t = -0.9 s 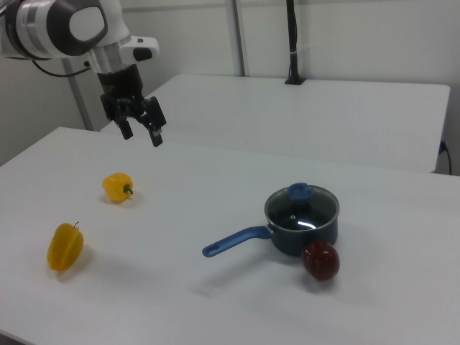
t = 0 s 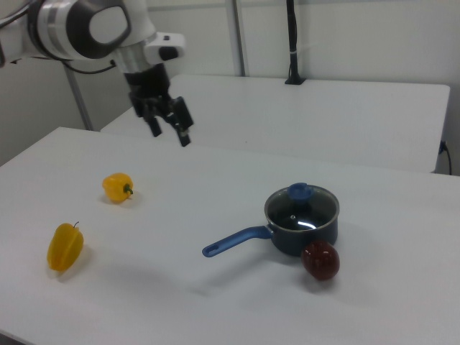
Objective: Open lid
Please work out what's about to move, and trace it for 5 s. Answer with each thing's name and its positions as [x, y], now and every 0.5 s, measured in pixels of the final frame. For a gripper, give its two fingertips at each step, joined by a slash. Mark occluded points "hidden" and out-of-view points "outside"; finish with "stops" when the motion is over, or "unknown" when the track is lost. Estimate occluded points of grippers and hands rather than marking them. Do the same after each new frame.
glass lid with blue knob: [302, 207] [302, 207] [302, 207] [302, 207] [302, 204] [303, 202] [266, 193] [227, 184] [204, 184] [197, 193] [190, 201]
black two-finger gripper: [157, 135]/[185, 144] [203, 151]/[232, 162] [250, 168]/[279, 180] [287, 181]/[315, 194] [290, 185]/[312, 196] [293, 188]/[310, 198] [257, 180]/[273, 189] [220, 172]/[234, 179] [197, 172]/[211, 179] [189, 180]/[204, 187] [181, 186]/[197, 193]

